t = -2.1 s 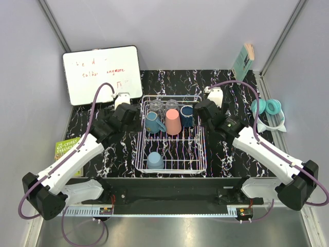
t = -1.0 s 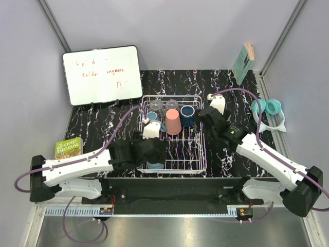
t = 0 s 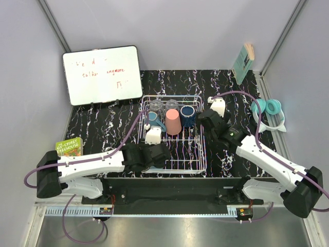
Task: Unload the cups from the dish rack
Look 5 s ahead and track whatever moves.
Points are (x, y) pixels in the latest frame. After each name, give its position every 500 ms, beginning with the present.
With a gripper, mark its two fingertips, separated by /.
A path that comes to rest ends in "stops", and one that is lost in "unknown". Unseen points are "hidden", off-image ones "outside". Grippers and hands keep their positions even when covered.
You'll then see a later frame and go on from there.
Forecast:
light blue cup: (155, 161) (156, 160) (157, 153) (161, 124) (175, 124) (176, 123) (175, 122) (176, 121) (180, 121) (197, 108) (220, 69)
robot's left gripper: (149, 155)/(161, 157) (150, 155)/(162, 157) (152, 139)/(165, 142) (147, 118)/(158, 118) (164, 116)/(171, 118) (165, 116)/(172, 117) (163, 115)/(171, 116) (164, 117)/(171, 118) (167, 111)/(173, 111) (149, 109)/(164, 107) (133, 114)/(151, 110)
robot's right gripper: (200, 126)/(219, 126) (200, 127)/(219, 127) (200, 125)/(219, 126) (195, 126)/(211, 127) (185, 126)/(193, 124) (183, 126)/(190, 124) (183, 127)/(191, 125) (177, 125)/(183, 123) (181, 120)/(181, 120) (198, 116)/(198, 116) (215, 61)/(215, 61)

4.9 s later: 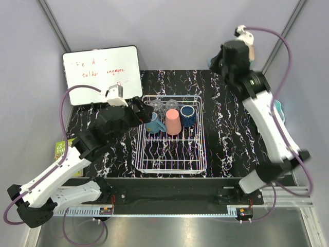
light blue cup: (216, 64) (232, 82) (233, 95) (236, 93) stops
robot's left gripper: (135, 111)/(152, 107) (129, 119)/(148, 116) (136, 127)/(154, 125) (138, 129)/(157, 128) (138, 129)/(156, 127) (135, 130)/(154, 128) (135, 124)/(154, 124) (143, 114)/(161, 113) (143, 117)/(160, 115) (148, 120)/(159, 119) (144, 118)/(158, 118)
robot's right gripper: (214, 61)/(214, 61) (230, 75)/(230, 75) (229, 90)/(229, 90) (232, 88)/(233, 89) (227, 87)/(235, 92) (228, 69)/(241, 77) (200, 89)/(215, 93) (205, 107)/(220, 109) (205, 112)/(221, 114) (205, 114)/(220, 116) (205, 115)/(220, 117)

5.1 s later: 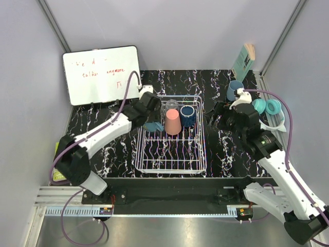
teal blue mug with handle: (153, 122) (162, 110) (174, 123) (178, 123) (185, 128) (191, 130) (202, 124) (219, 101) (235, 92) (233, 107) (233, 109)
robot's left gripper: (143, 116)/(157, 116) (152, 105)/(164, 104) (167, 117)/(173, 118) (174, 116)/(177, 117) (183, 121)/(185, 123) (187, 123)/(190, 125) (166, 110)/(176, 110) (147, 113)/(161, 108) (135, 123)/(150, 116) (135, 131)/(150, 125) (135, 130)/(150, 125)
robot's right gripper: (205, 115)/(220, 117) (203, 116)/(216, 118) (195, 118)/(202, 119) (190, 120)/(193, 121) (186, 119)/(188, 120) (188, 122)/(188, 122) (199, 121)/(200, 121) (211, 79)/(214, 80) (233, 86)/(235, 87) (229, 102)/(231, 102) (229, 104)/(231, 105)

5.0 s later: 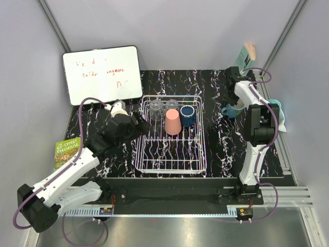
pink cup: (173, 122) (173, 122) (173, 122) (173, 122) (173, 122) (173, 122) (173, 122) (173, 122) (172, 119) (176, 107) (180, 106)
teal paperback book: (243, 63) (243, 63) (243, 63) (243, 63) (243, 63) (244, 63) (245, 66) (248, 78) stops
robot's left gripper: (135, 130)/(150, 125) (135, 131)/(150, 125) (136, 132)/(151, 126) (136, 133)/(151, 127) (138, 124)/(156, 120) (157, 115)/(175, 117) (163, 115)/(181, 118) (168, 117)/(179, 119) (166, 114)/(178, 116) (166, 101)/(178, 102) (171, 105)/(178, 105)
robot's right gripper: (229, 104)/(231, 105) (231, 101)/(233, 102) (230, 102)/(232, 103) (228, 91)/(234, 95) (206, 91)/(221, 99) (203, 112)/(218, 117) (202, 114)/(217, 118) (202, 116)/(217, 120) (202, 116)/(217, 121) (198, 117)/(212, 121) (193, 118)/(202, 119)

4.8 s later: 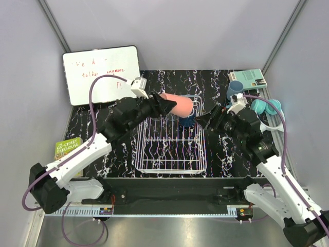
pink cup: (177, 104) (184, 108) (188, 111) (193, 112) (207, 113) (216, 99) (216, 88) (216, 92) (216, 96) stops
robot's left gripper: (166, 102)/(176, 102) (176, 102)/(181, 103) (179, 108)/(183, 109) (185, 110)/(187, 109) (166, 107)/(176, 104) (141, 113)/(153, 106) (135, 121)/(149, 113) (136, 123)/(151, 115) (139, 126)/(153, 119) stops
robot's right gripper: (195, 118)/(206, 121) (191, 116)/(199, 117) (190, 115)/(196, 115) (188, 113)/(189, 113) (199, 116)/(200, 116) (215, 100)/(217, 101) (213, 78)/(215, 79) (210, 90)/(212, 91) (210, 95)/(212, 96) (209, 95)/(211, 96) (206, 82)/(217, 87)

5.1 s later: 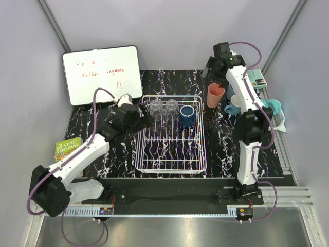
clear glass: (172, 110) (172, 110) (172, 110) (172, 110) (172, 110) (172, 110) (172, 110) (172, 110) (172, 109) (173, 109) (174, 95)
robot's left gripper: (138, 125)/(153, 119) (143, 115)/(160, 112) (148, 106)/(165, 104) (144, 104)/(161, 101) (144, 105)/(160, 102) (132, 111)/(149, 106) (126, 124)/(142, 117) (126, 126)/(142, 119) (126, 127)/(142, 121) (126, 127)/(142, 120) (131, 124)/(147, 117)
robot's right gripper: (204, 80)/(219, 86) (189, 93)/(205, 97) (191, 114)/(207, 116) (191, 117)/(206, 119) (188, 117)/(203, 118) (176, 105)/(192, 105) (168, 104)/(184, 101) (166, 107)/(182, 103) (166, 110)/(178, 107) (168, 108)/(180, 105) (170, 96)/(184, 95)

